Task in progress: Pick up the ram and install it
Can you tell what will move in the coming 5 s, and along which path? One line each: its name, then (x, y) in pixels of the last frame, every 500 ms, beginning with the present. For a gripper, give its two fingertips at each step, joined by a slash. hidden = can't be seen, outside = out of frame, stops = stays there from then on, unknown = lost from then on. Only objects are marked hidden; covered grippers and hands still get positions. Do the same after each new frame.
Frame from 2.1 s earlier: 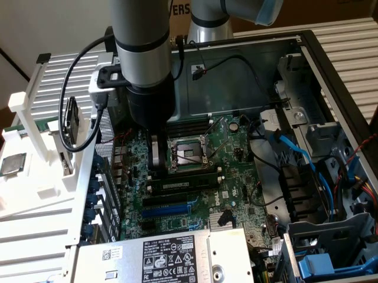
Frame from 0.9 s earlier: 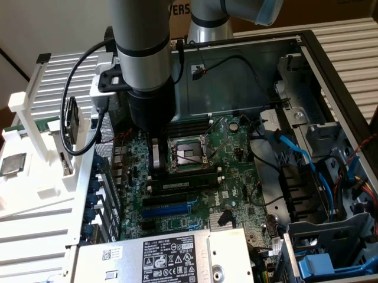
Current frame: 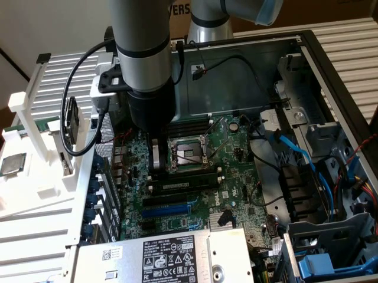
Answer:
black robot gripper: (163, 180)/(163, 177) (163, 180)/(163, 177) (163, 177)/(163, 174) (161, 171)/(161, 168) (160, 164)/(160, 161) (160, 163)/(161, 161) (161, 163)/(161, 161) (162, 163)/(162, 161) (163, 163)/(164, 161) (166, 163)/(166, 161) (167, 163)/(167, 160)

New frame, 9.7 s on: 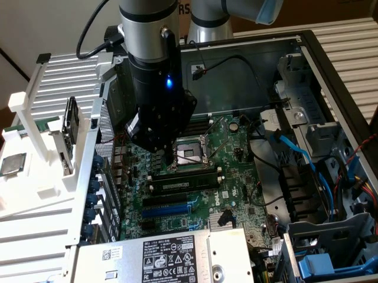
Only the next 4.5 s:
black robot gripper: (167, 163)/(170, 162) (170, 163)/(173, 162) (171, 163)/(174, 162) (172, 163)/(175, 162) (173, 163)/(176, 162) (174, 163)/(177, 162) (175, 163)/(178, 162) stops

